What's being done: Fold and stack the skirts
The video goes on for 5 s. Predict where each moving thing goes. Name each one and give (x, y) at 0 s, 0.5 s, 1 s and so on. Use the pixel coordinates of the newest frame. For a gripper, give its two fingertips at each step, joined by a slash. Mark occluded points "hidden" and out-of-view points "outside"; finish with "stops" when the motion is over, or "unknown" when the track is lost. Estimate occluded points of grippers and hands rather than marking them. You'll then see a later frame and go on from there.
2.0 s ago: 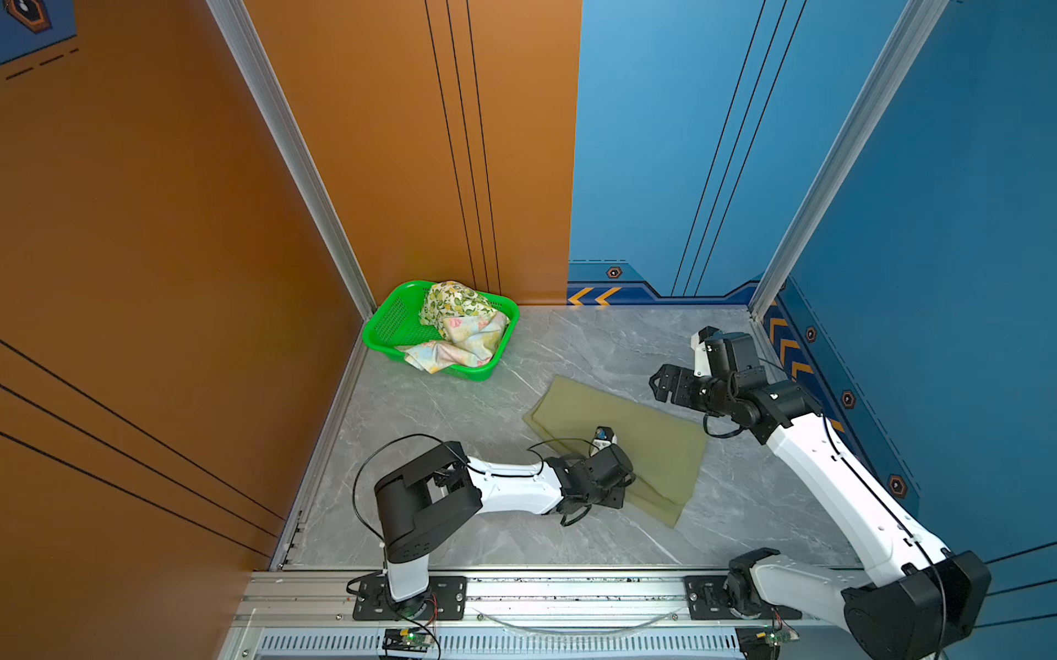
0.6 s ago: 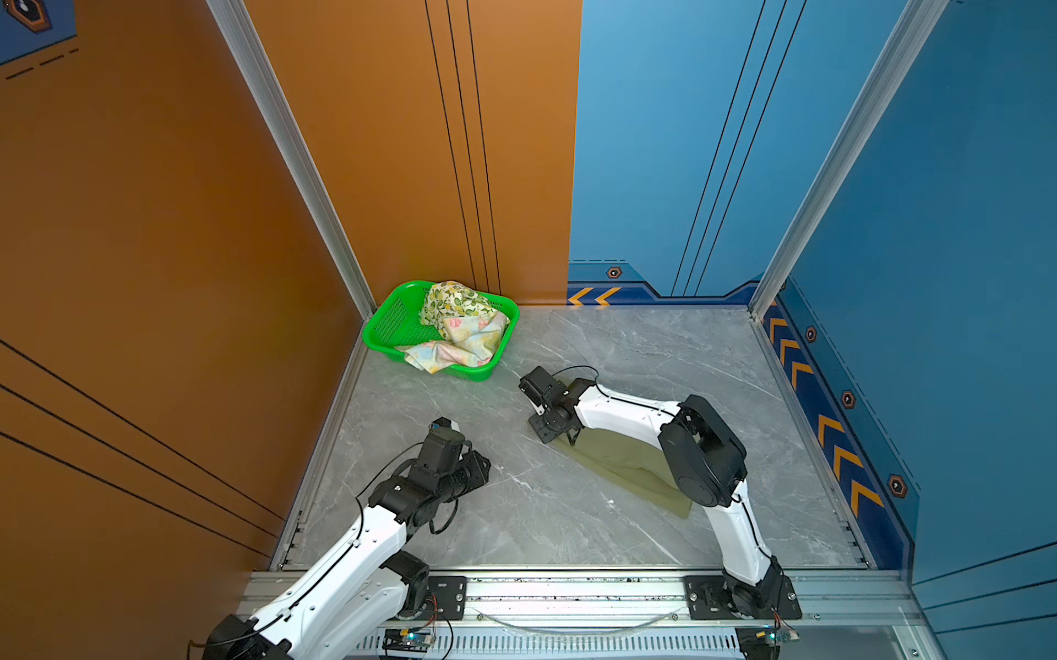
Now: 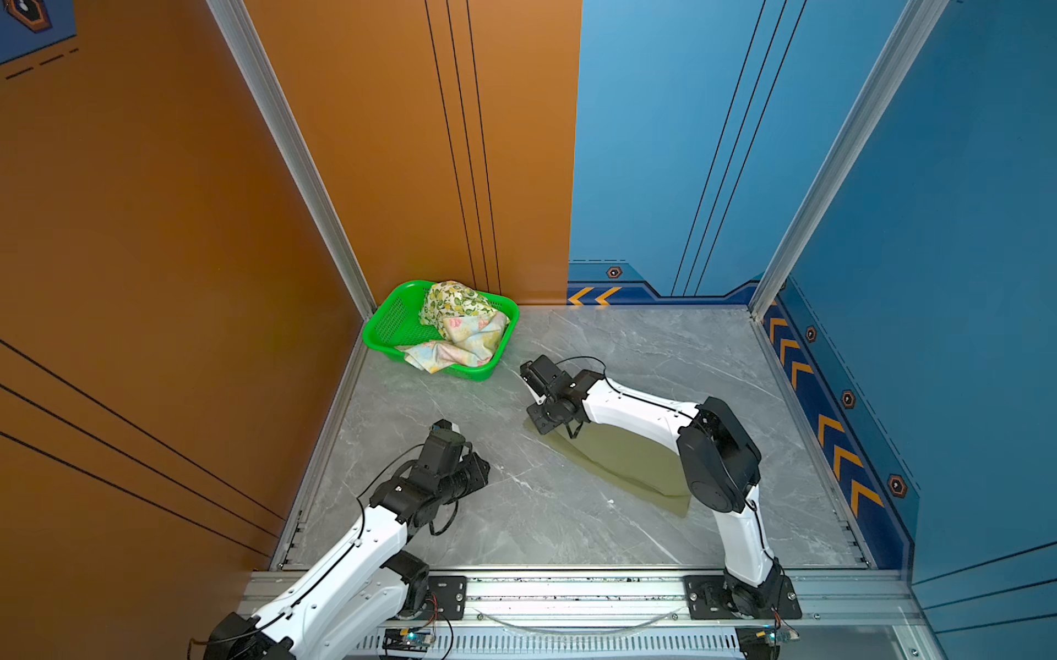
olive green skirt: (623, 442) (616, 441) (615, 441) (623, 442) (618, 437) (593, 426) stops
robot's left gripper: (478, 471)/(488, 466) (477, 472)/(490, 465) (506, 453)/(529, 451) (549, 418)/(572, 425) (533, 434)/(554, 441) (517, 457)/(545, 459) (513, 443)/(542, 441) (498, 457)/(525, 454) (499, 456)/(524, 453) (497, 464)/(518, 461) (505, 460)/(510, 459)
robot's right gripper: (543, 415)/(543, 414) (523, 424)/(541, 413) (601, 415)/(628, 413) (643, 418)/(671, 424) (628, 405)/(655, 409) (595, 375)/(622, 376) (653, 409)/(677, 417) (649, 424)/(663, 431) (649, 433)/(661, 439) (647, 428)/(648, 429) (648, 425)/(648, 425)

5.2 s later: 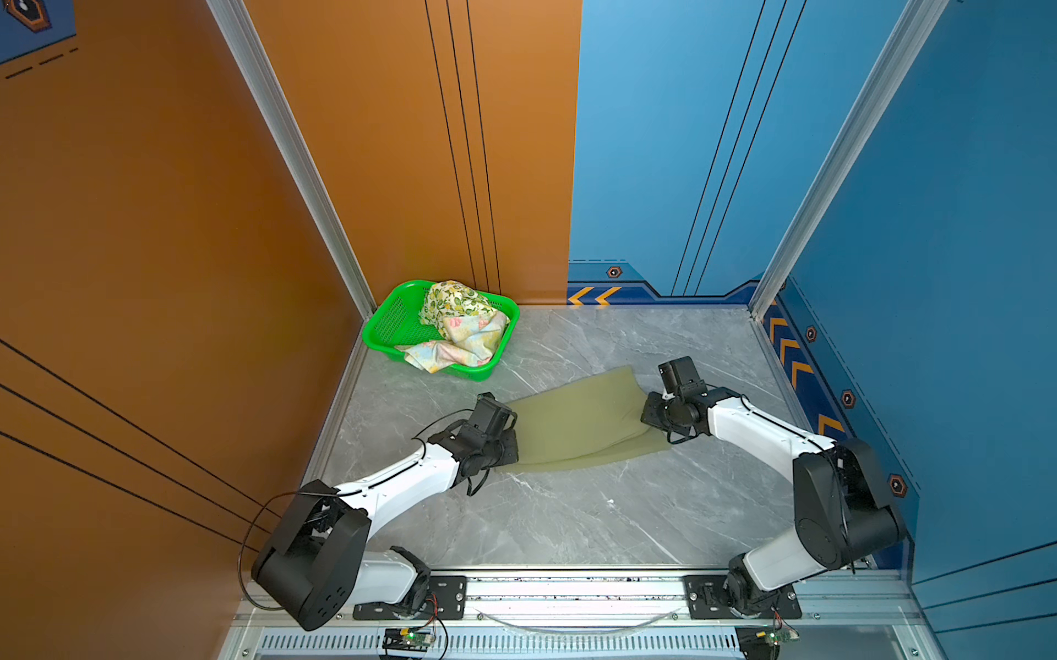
robot's left gripper: (508, 448)/(508, 448) (503, 440)/(503, 439) (496, 458)/(510, 455) (510, 454)/(510, 454) (506, 440)/(506, 440) (500, 460)/(500, 460) (484, 466)/(511, 460) (485, 462)/(513, 455) (493, 451)/(517, 445) (506, 446)/(506, 445) (499, 430)/(500, 430)
robot's right gripper: (650, 417)/(650, 417) (653, 414)/(653, 414) (654, 424)/(654, 424) (655, 423)/(655, 423) (657, 421)/(657, 421) (663, 444)/(663, 444) (652, 438)/(676, 444) (644, 418)/(672, 422) (645, 414)/(671, 420) (641, 416)/(665, 422) (642, 419)/(662, 426)

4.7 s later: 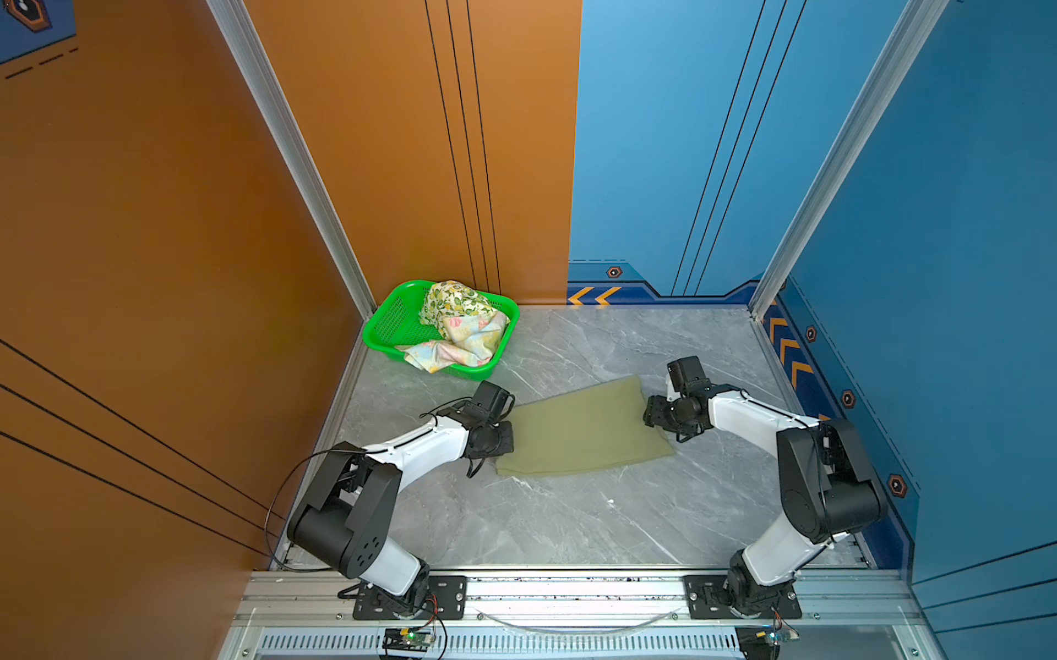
robot's left gripper: (501, 445)/(502, 445) (504, 426)/(505, 426) (522, 416)/(523, 416) (549, 418)/(550, 419) (575, 423)/(575, 423) (588, 413)/(609, 424) (555, 395)/(585, 401) (515, 449)/(538, 448) (526, 452)/(535, 450) (528, 453)/(532, 452) (524, 443)/(547, 438)
robot's right gripper: (644, 417)/(668, 424) (640, 419)/(656, 425) (632, 427)/(634, 428) (602, 435)/(602, 435) (602, 436)/(603, 436) (606, 432)/(617, 439) (613, 430)/(635, 436) (573, 415)/(599, 405) (543, 423)/(568, 407) (551, 390)/(577, 376) (599, 377)/(626, 373)

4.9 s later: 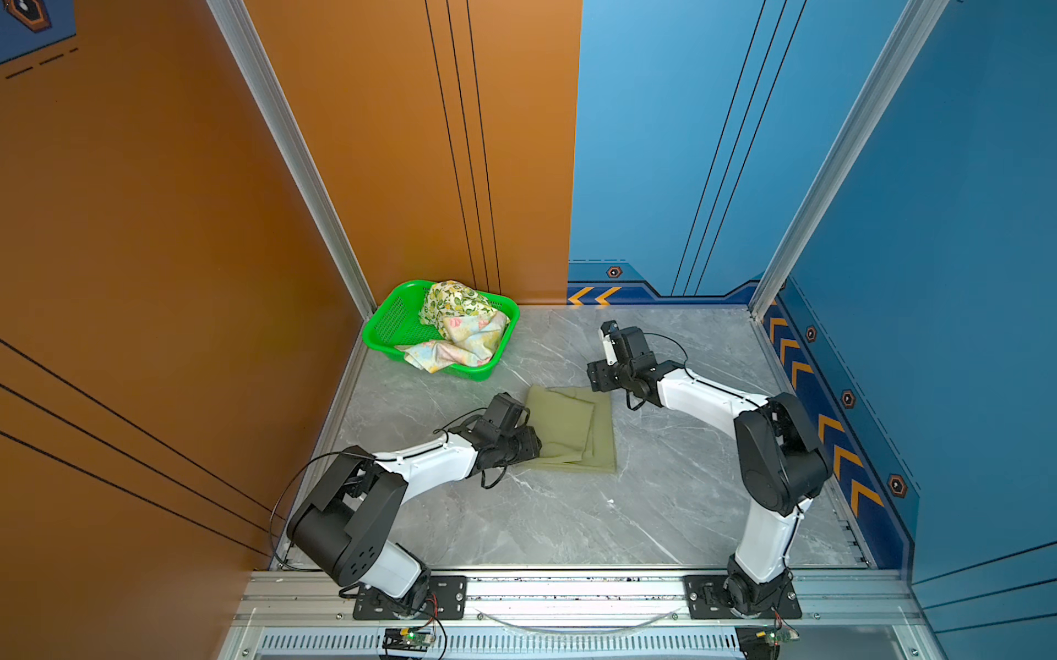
robot's left gripper: (523, 450)/(541, 445) (570, 415)/(598, 420) (579, 433)/(601, 442) (583, 440)/(592, 444) (586, 439)/(586, 439) (590, 427)/(590, 427) (597, 420)/(598, 420) (609, 419)/(609, 419) (610, 422)/(610, 422) (615, 430)/(615, 430) (606, 424)/(627, 425)
robot's right gripper: (589, 372)/(617, 365) (628, 419)/(649, 428) (631, 432)/(647, 443) (622, 433)/(637, 443) (608, 427)/(614, 431) (607, 427)/(607, 427) (605, 427)/(606, 427) (606, 427)/(606, 427) (613, 421)/(619, 428) (625, 420)/(632, 430) (626, 420)/(635, 430)

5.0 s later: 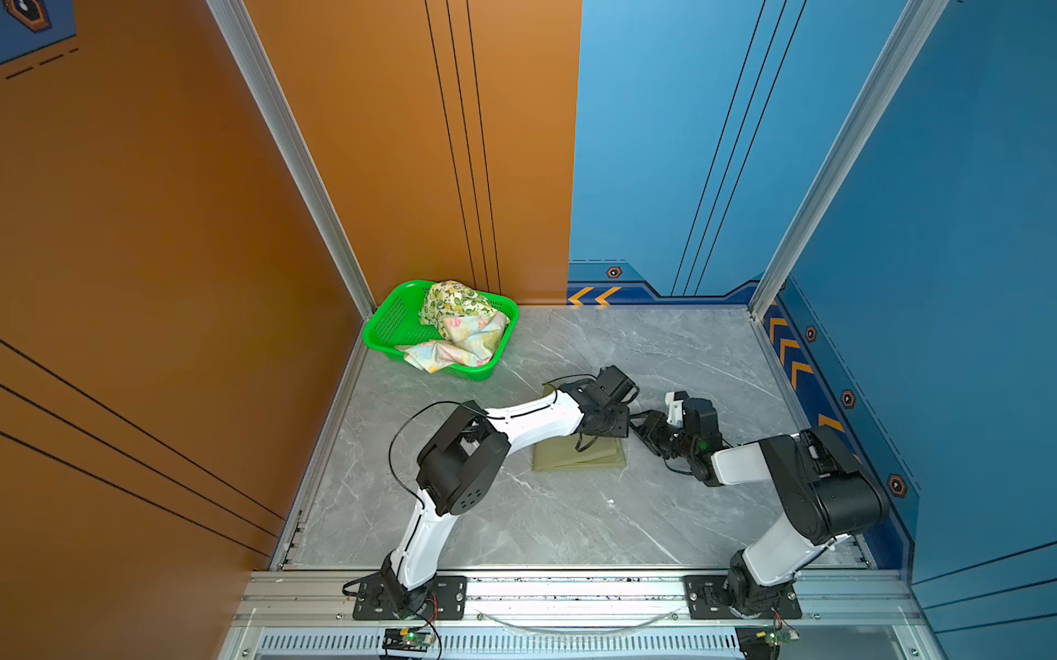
robot's left gripper: (606, 424)/(627, 425) (591, 397)/(610, 397) (583, 435)/(583, 435) (599, 455)/(599, 455) (607, 450)/(607, 450) (596, 414)/(597, 414) (580, 406)/(580, 406) (570, 398)/(578, 398) (556, 430)/(566, 430) (558, 419)/(567, 419) (575, 402)/(583, 402)
robot's right gripper: (626, 420)/(635, 430) (617, 421)/(633, 432) (606, 427)/(626, 434) (607, 427)/(625, 434) (613, 430)/(620, 432) (616, 432)/(617, 432) (619, 440)/(620, 440) (622, 441)/(623, 441) (625, 440)/(626, 440) (632, 445)/(632, 445) (634, 446)/(634, 446)

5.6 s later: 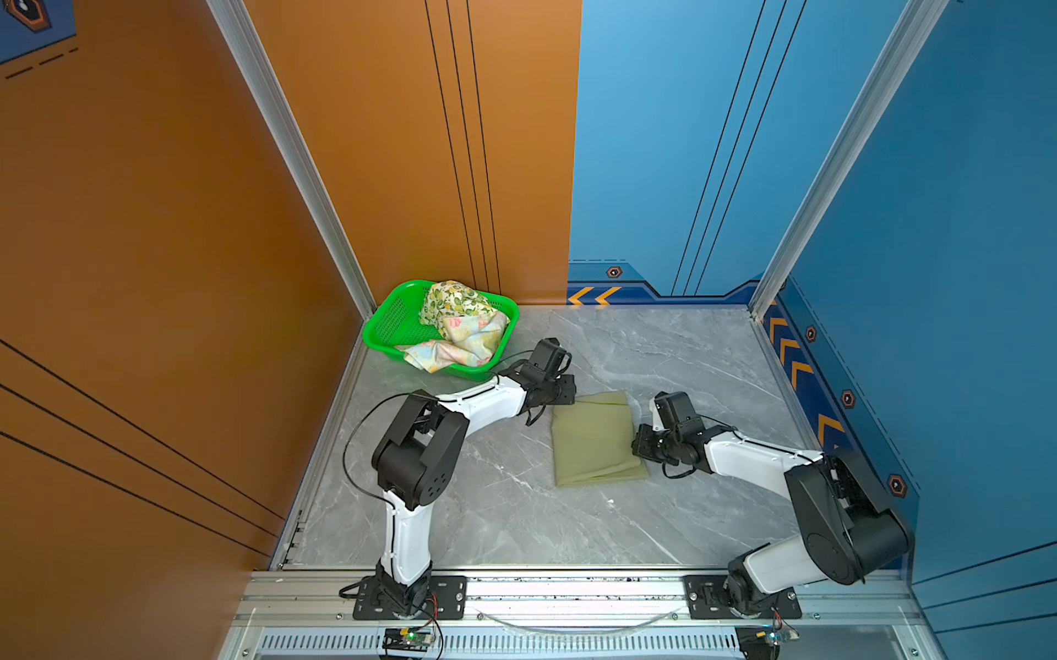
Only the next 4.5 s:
olive green skirt: (596, 441) (645, 415) (694, 390) (722, 364) (720, 337) stops
robot's left gripper: (559, 391)/(577, 391) (550, 415)/(571, 416) (535, 424)/(556, 425) (539, 428)/(560, 429) (541, 418)/(561, 418) (527, 406)/(560, 405) (455, 349)/(498, 344) (409, 369)/(446, 355) (435, 341)/(436, 341) (436, 286)/(436, 286)
robot's right gripper: (634, 446)/(635, 446) (657, 432)/(657, 432) (738, 410)/(738, 411) (750, 377)/(750, 378) (723, 353)/(723, 354) (715, 343)/(715, 366) (691, 331)/(713, 357) (601, 360)/(634, 367) (600, 362)/(634, 368) (608, 360)/(642, 367)

